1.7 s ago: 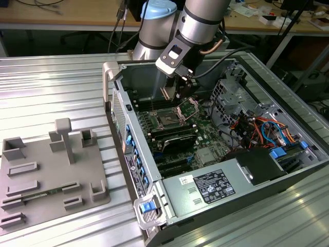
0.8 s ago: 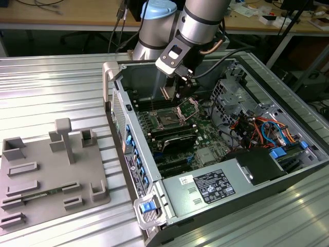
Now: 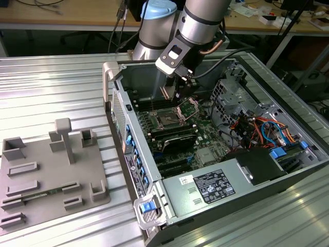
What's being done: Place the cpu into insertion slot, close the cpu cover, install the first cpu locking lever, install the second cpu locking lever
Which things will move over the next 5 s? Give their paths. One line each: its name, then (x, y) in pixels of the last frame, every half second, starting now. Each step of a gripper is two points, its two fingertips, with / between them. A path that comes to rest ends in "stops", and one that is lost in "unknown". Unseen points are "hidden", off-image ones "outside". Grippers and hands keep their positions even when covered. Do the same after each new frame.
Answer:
square CPU chip: (172, 92) (172, 92) (172, 92) (172, 92) (171, 94) (171, 95) (171, 98) (172, 100) (172, 102) stops
gripper: (176, 98)/(170, 86) (176, 98)/(170, 85) (176, 97)/(170, 85) (176, 97)/(170, 85) (176, 99)/(169, 87) (175, 101)/(169, 89) (176, 104)/(170, 92) (176, 106)/(170, 94) (177, 108)/(171, 96) stops

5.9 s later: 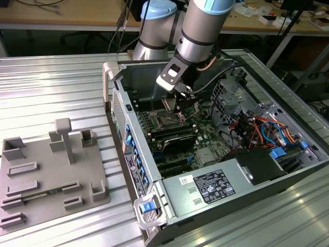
square CPU chip: (173, 104) (173, 105) (172, 106) (172, 107) (172, 109) (171, 111) (171, 112) (171, 112) (170, 114) stops
gripper: (178, 109)/(171, 97) (177, 109)/(171, 98) (177, 110)/(171, 99) (176, 111)/(170, 100) (176, 113)/(170, 102) (175, 115)/(169, 104) (175, 116)/(169, 104) (175, 116)/(169, 105) (175, 117)/(169, 106) stops

